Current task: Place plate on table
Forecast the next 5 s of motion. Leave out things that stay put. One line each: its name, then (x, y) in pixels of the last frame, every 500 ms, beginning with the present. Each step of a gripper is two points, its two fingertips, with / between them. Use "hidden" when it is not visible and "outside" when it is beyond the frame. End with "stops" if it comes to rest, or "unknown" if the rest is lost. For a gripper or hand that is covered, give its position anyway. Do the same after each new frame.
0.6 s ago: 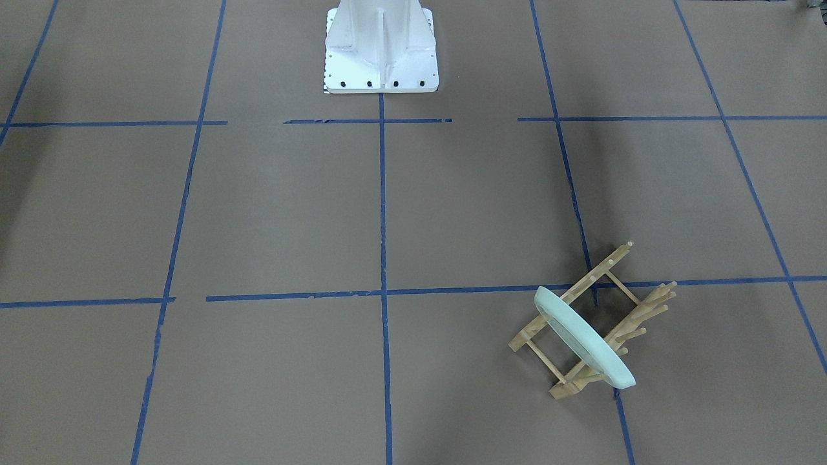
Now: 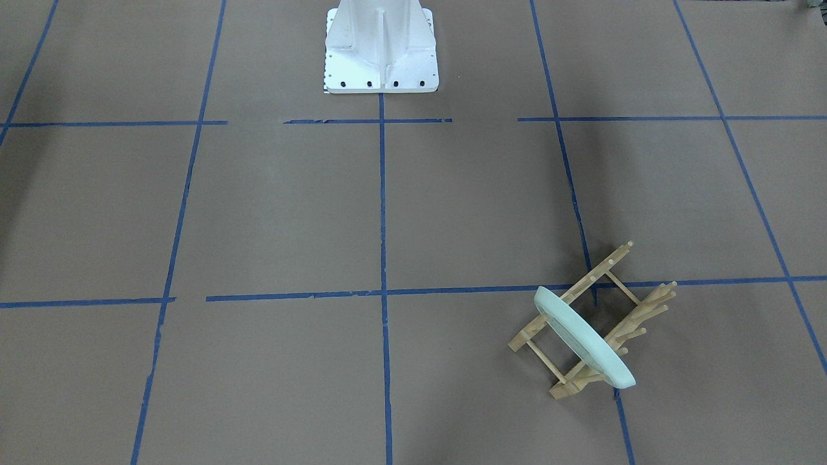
pale green plate: (584, 337) (584, 337) (584, 337) (584, 337) (584, 337) (584, 337) (584, 337) (584, 337) (581, 338) (576, 340) (558, 303)
robot's left gripper: outside outside outside outside/(812, 201) (752, 257)/(732, 263) (662, 304)/(652, 308) (642, 333)/(641, 344) (618, 343)/(617, 357) (590, 344)/(586, 355) (579, 346)/(578, 346) (575, 309)/(575, 309)

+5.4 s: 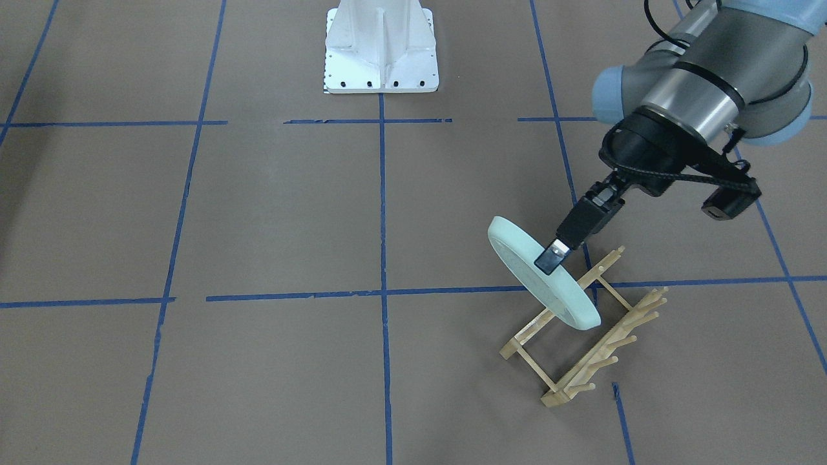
pale green plate: (544, 273) (515, 229) (488, 188) (479, 182) (472, 177) stops
robot's left gripper: (536, 266)/(535, 266) (467, 236)/(466, 237) (450, 201)/(449, 201) (441, 196)/(441, 197) (441, 199)/(430, 207) (536, 215)/(490, 235) (753, 239)/(695, 246) outside outside outside outside

